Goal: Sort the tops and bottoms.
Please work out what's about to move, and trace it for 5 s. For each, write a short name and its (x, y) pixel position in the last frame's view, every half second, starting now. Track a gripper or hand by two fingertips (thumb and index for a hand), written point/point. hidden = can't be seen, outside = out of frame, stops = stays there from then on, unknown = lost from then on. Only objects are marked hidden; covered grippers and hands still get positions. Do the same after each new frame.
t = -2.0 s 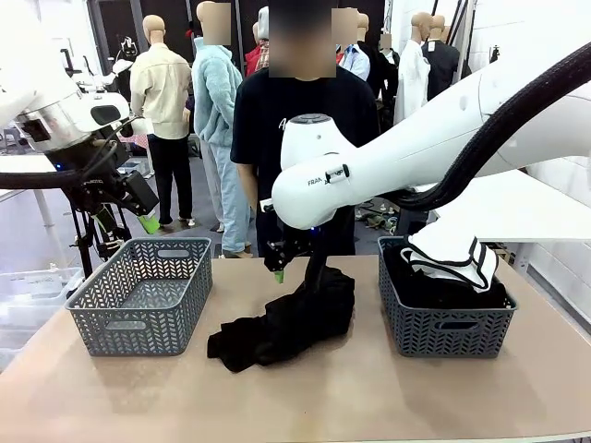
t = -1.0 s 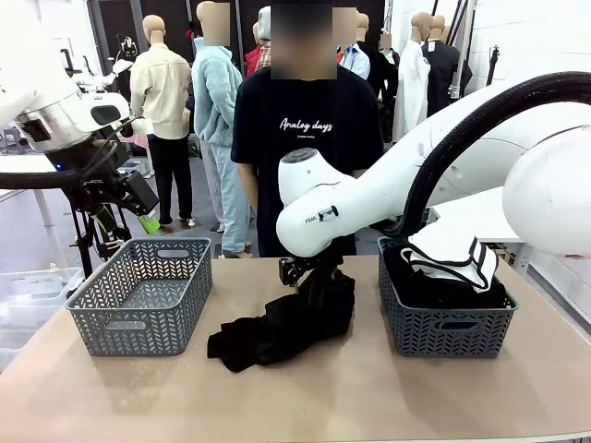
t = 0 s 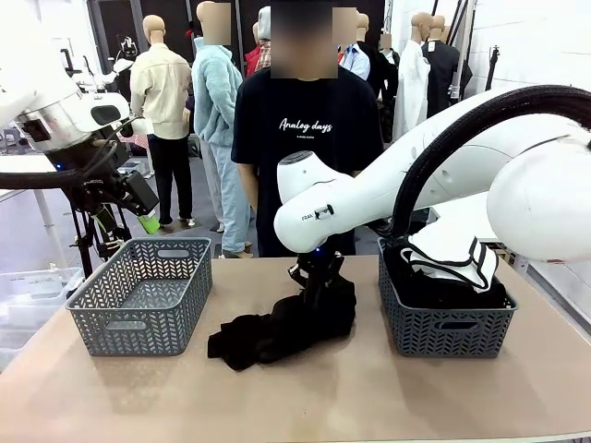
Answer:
black garment: (289, 322) (286, 320) (290, 306) (311, 263) (314, 261) (327, 220) (332, 190) (323, 194) stops
robot's right gripper: (325, 293)/(316, 296) (317, 297)/(314, 297) (319, 253)/(316, 253) (322, 190)/(319, 190) (323, 203)/(320, 203) (337, 155)/(334, 154) (337, 123)/(334, 122) (333, 126)/(330, 125) stops

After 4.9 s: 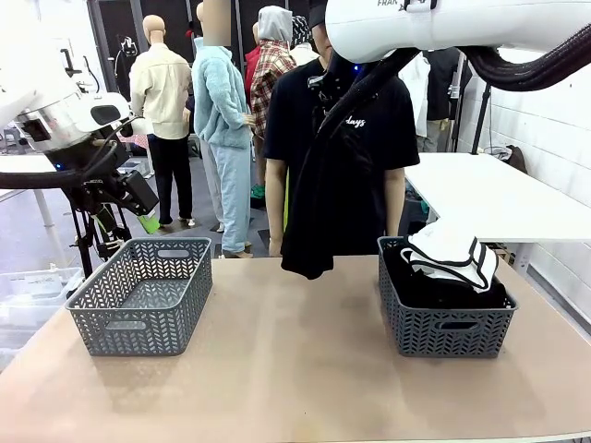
black garment: (326, 194) (326, 194) (326, 194) (326, 194) (326, 194) (326, 194) (326, 194) (326, 194) (326, 194) (336, 183) (374, 159)
robot's right gripper: (333, 126)/(330, 125) (333, 126)/(330, 125) (333, 126)/(330, 125) (333, 126)/(330, 125) (333, 126)/(330, 125) (333, 126)/(330, 125) (333, 126)/(330, 125) (333, 126)/(330, 125) (333, 126)/(330, 125) (334, 125)/(331, 125) (399, 80)/(396, 79)

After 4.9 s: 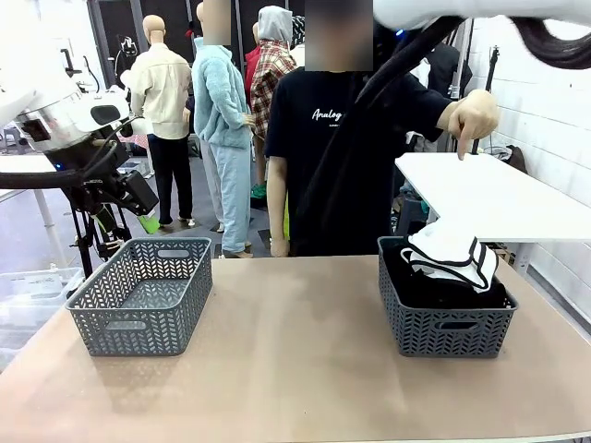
black garment: (356, 162) (443, 150) (416, 168) (451, 197) (445, 243) (440, 253) (434, 264) (426, 271) (435, 265) (443, 262) (445, 259)
white garment with black trim: (451, 256) (451, 256) (451, 256) (451, 259) (451, 270) (448, 278) (446, 286) (446, 290) (446, 288) stops
hand on the left: (285, 256)/(280, 266) (285, 256)/(280, 266) (286, 256)/(281, 266) (288, 253)/(283, 264) (295, 247)/(292, 258) outside outside outside outside outside outside
hand on the right: (454, 136)/(461, 160) (469, 153)/(477, 175) (389, 247)/(393, 258) outside outside outside outside outside outside outside outside
robot's right gripper: (378, 90)/(375, 90) (440, 81)/(436, 81) (446, 99)/(442, 99) (482, 130)/(478, 131) (453, 223)/(449, 224) (453, 222)/(450, 223) (420, 273)/(417, 273) (411, 286)/(408, 286) (425, 272)/(414, 272) (451, 245)/(417, 247) (467, 227)/(423, 230)

